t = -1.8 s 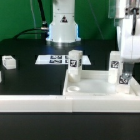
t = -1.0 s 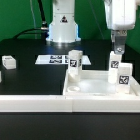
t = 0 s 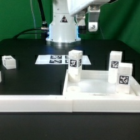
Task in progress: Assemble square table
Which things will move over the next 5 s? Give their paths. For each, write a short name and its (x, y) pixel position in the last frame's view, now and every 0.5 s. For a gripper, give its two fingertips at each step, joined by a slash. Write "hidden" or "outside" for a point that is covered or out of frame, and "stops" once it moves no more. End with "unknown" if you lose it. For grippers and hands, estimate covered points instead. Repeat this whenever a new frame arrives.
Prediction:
gripper: (83, 33)/(92, 31) (79, 36)/(97, 35) (52, 40)/(74, 40) (43, 42)/(68, 43) (26, 44)/(51, 45) (12, 47)/(34, 48) (10, 49)/(32, 49) (12, 54)/(33, 52) (6, 51)/(27, 48) (8, 53)/(28, 50) (3, 54)/(23, 51)

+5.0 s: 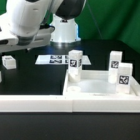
white table leg: (9, 62) (9, 62) (9, 62) (10, 62) (11, 59) (14, 48) (22, 39) (25, 32) (29, 28) (37, 25) (48, 27)
gripper: (3, 54)/(23, 51) (1, 58)/(20, 54) (0, 63)/(19, 60) (6, 62)/(14, 61) (6, 62)/(14, 61) (11, 42)/(20, 41) (12, 42)/(21, 41) (20, 26)/(31, 26) (28, 27)/(39, 27) (55, 19)/(68, 19) (38, 15)/(52, 17)

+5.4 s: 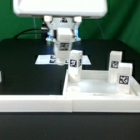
white table leg: (63, 45) (79, 40) (70, 41) (73, 48) (77, 54) (84, 58) (77, 62) (75, 68) (75, 72) (75, 75) (75, 75)
white square tabletop: (100, 84) (100, 84) (100, 84) (100, 84) (100, 84) (100, 84) (100, 84) (100, 84) (98, 83) (97, 83) (97, 83)
white table leg: (75, 66) (75, 66) (75, 66) (75, 66) (75, 66) (75, 66) (75, 66) (75, 66) (73, 66) (71, 66) (71, 66)
white table leg: (115, 67) (115, 67) (115, 67) (115, 67) (115, 67) (115, 67) (115, 67) (115, 67) (112, 66) (110, 65) (110, 65)
gripper: (54, 37)/(67, 37) (72, 33)/(85, 33) (62, 35)/(75, 33) (68, 42)/(81, 41) (69, 46)/(82, 45) (80, 48)/(93, 48) (71, 54)/(85, 54) (70, 58)/(83, 59) (70, 67)/(83, 68) (71, 67)/(83, 68) (63, 66)/(91, 69)

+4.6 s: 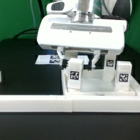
white square tabletop: (97, 83) (97, 83) (97, 83) (97, 83) (97, 83) (97, 83) (96, 83) (99, 84) (102, 84) stops
white table leg: (71, 66) (71, 66) (71, 66) (71, 66) (71, 66) (71, 66) (70, 66) (73, 66) (75, 67) stops
white table leg: (110, 65) (110, 65) (110, 65) (110, 65) (110, 65) (110, 65) (109, 66) (113, 66) (115, 67) stops
white table leg: (123, 77) (123, 77) (123, 77) (123, 77) (123, 77) (123, 77) (124, 77) (126, 79) (128, 79) stops
gripper: (71, 67)/(83, 68) (63, 66)/(91, 69) (65, 62)/(93, 64) (62, 66)/(90, 67) (63, 67)/(90, 69) (71, 68)/(82, 69) (70, 68)/(79, 70) (74, 68)/(75, 71) (75, 67)/(77, 73) (71, 68)/(92, 74) (65, 69)/(94, 72)

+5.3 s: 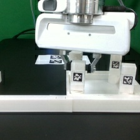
gripper: (68, 70)/(91, 72) (74, 70)/(84, 73) (74, 68)/(75, 71) (70, 68)/(83, 74) (65, 69)/(88, 73) (62, 71)/(91, 75) (71, 72)/(82, 74) (78, 71)/(83, 74) (82, 72)/(80, 75) (79, 71)/(93, 75) (71, 71)/(95, 74)

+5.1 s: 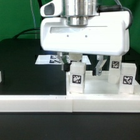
gripper: (67, 72)/(94, 75) (70, 73)/(93, 76) (75, 73)/(85, 76) (80, 72)/(81, 75) (80, 72)/(79, 77) (74, 72)/(90, 76) (64, 75)/(91, 77) (68, 76)/(86, 77) (72, 75)/(82, 77) (77, 74)/(78, 78) (79, 75)/(77, 79)

